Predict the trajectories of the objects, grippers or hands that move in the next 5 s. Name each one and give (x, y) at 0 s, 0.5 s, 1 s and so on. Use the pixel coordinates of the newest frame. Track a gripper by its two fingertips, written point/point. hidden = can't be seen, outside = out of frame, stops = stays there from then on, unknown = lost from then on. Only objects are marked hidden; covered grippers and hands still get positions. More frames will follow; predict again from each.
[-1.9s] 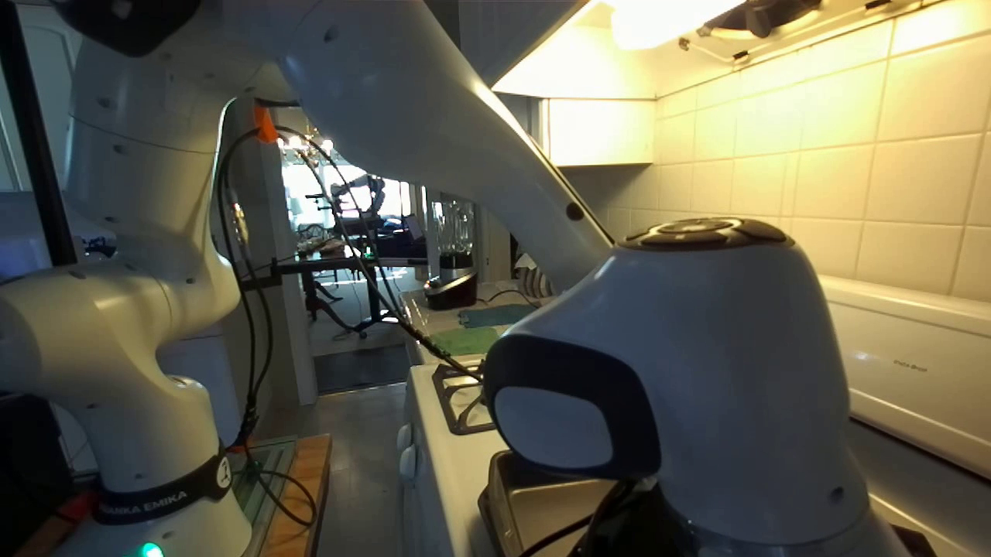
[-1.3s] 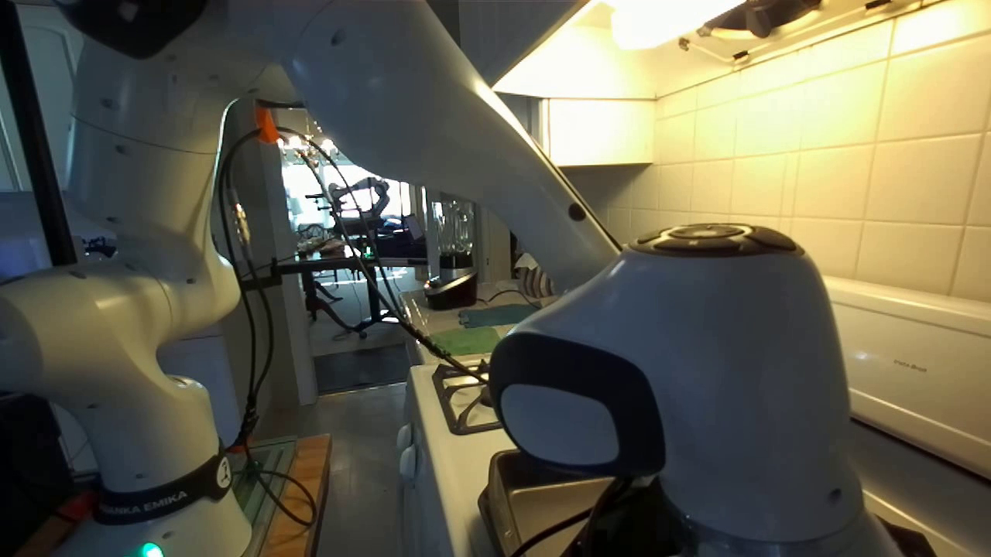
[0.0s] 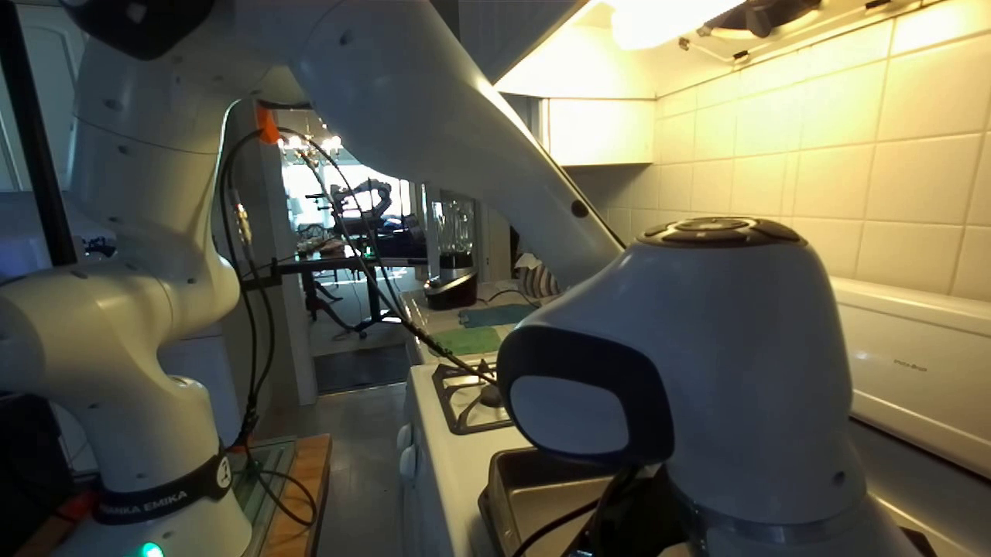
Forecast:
metal pot lid with black knob: hidden hidden hidden (805, 550) (810, 497) (772, 435) (768, 435) (766, 434) (761, 431) stops
gripper: outside outside outside outside (798, 486)/(792, 467) (767, 422)/(761, 408) (764, 422)/(758, 408) (763, 422)/(757, 408) (756, 418)/(750, 405) (761, 413)/(753, 401) (759, 410)/(749, 399)

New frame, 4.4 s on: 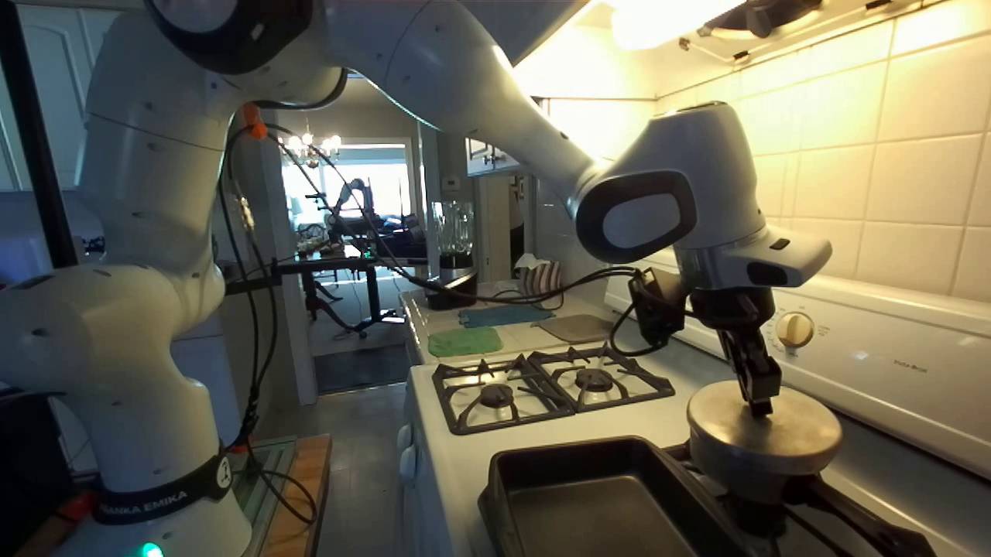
gripper: (761, 414)/(754, 401) (759, 410)/(749, 398) (762, 414)/(751, 403) (765, 415)/(754, 403) (762, 415)/(751, 403) (755, 416)/(745, 405) (757, 422)/(746, 411) (763, 429)/(736, 398) (762, 419)/(723, 379) (723, 410)/(684, 374) (685, 409)/(646, 376)

